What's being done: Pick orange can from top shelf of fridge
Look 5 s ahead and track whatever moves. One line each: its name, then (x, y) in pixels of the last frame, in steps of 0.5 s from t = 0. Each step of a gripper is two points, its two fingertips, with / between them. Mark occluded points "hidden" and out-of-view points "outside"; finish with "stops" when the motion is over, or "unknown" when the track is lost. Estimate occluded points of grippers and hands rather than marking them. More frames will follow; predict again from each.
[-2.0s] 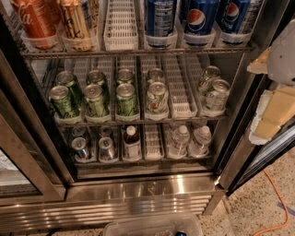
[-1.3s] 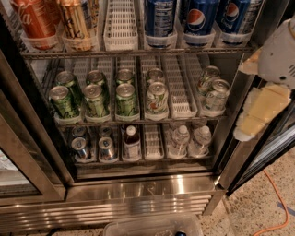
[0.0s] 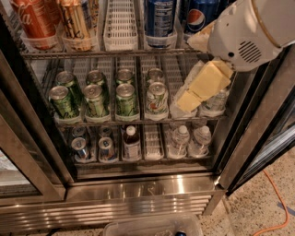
robot gripper: (173, 114)/(188, 42) (154, 115)/(175, 46) (128, 110)/(158, 46) (101, 103)/(141, 44) (81, 95)/(127, 41) (63, 87)/(115, 37) (48, 78)/(106, 32) (48, 84)/(107, 39) (51, 84)/(111, 41) (49, 78)/(111, 40) (46, 74)/(109, 39)

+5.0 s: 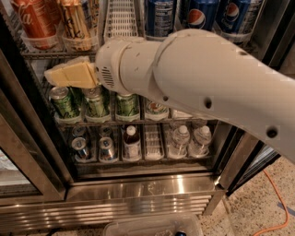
robot gripper: (46, 74)/(109, 39) (40, 69)/(104, 36) (28, 60)/(98, 29) (27, 59)/(102, 26) (33, 55)/(107, 21) (40, 50)/(111, 17) (46, 50)/(114, 15) (54, 45)/(113, 15) (56, 42)/(112, 14) (53, 40)/(106, 12) (49, 35)/(98, 10)

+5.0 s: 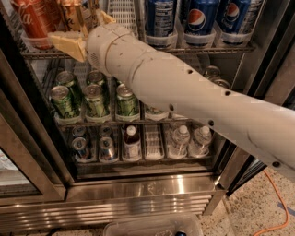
orange can: (77, 23) (77, 23) (77, 23) (76, 23) (76, 23) (76, 22) (77, 22) (78, 18) (76, 14) (75, 10) (72, 7)
robot gripper: (49, 35)/(98, 10) (51, 32)/(95, 9) (53, 28)/(93, 9) (55, 24)/(90, 8) (57, 23)/(89, 8) (57, 23)/(90, 8) (58, 23)/(91, 7) (57, 19)/(90, 4) (56, 15)/(89, 2) (54, 10)/(88, 1) (49, 7)/(84, 0)

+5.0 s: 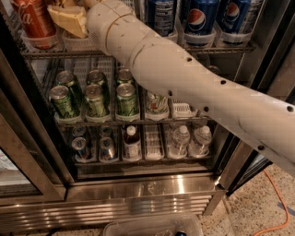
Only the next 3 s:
orange can: (72, 7) (71, 6) (70, 6) (69, 10) (67, 14) (63, 25) (59, 36)
robot gripper: (49, 7)/(84, 0) (47, 5)/(83, 0) (45, 6)/(82, 0) (45, 12)/(82, 0) (44, 20)/(82, 0) (42, 35)/(79, 15) (40, 51)/(77, 30)

